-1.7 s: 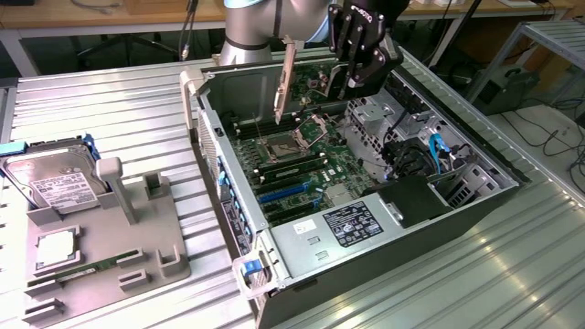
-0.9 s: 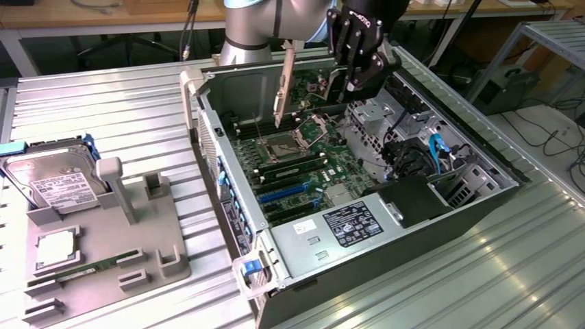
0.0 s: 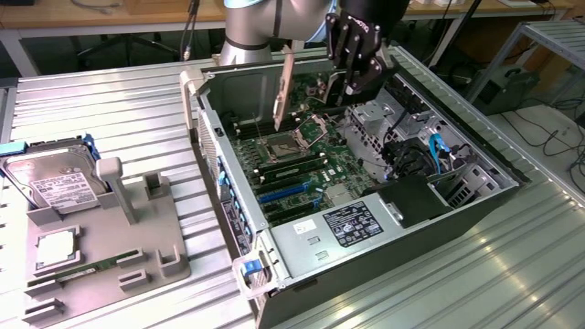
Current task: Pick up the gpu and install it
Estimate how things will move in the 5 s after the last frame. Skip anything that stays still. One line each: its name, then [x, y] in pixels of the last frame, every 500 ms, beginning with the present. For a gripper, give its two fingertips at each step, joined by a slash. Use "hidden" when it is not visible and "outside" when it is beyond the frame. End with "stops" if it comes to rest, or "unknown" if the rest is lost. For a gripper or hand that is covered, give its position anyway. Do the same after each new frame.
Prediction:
green graphics card with fan: [329, 88] [329, 90] [328, 92] [328, 95] [327, 97] [327, 99] [326, 100] [325, 102] [325, 104] stops
gripper: [337, 95]/[343, 103] [337, 97]/[343, 105] [336, 99]/[342, 107] [335, 101]/[341, 109] [335, 102]/[341, 110] [334, 104]/[340, 112] [334, 106]/[340, 114] [333, 107]/[339, 115] [333, 108]/[339, 116] stops

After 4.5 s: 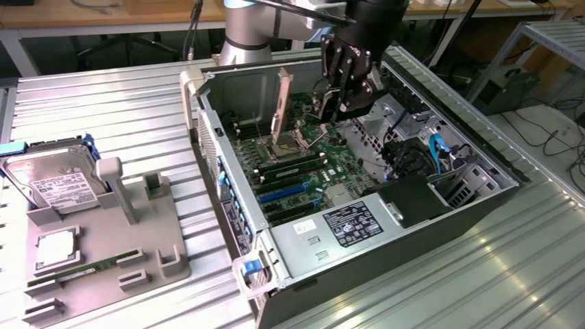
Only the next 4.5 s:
green graphics card with fan: [324, 106] [324, 108] [323, 109] [323, 111] [323, 113] [322, 115] [322, 116] stops
gripper: [332, 110]/[338, 118] [332, 112]/[338, 120] [331, 113]/[337, 121] [331, 115]/[336, 123] [330, 117]/[336, 124] [330, 119]/[335, 127] stops

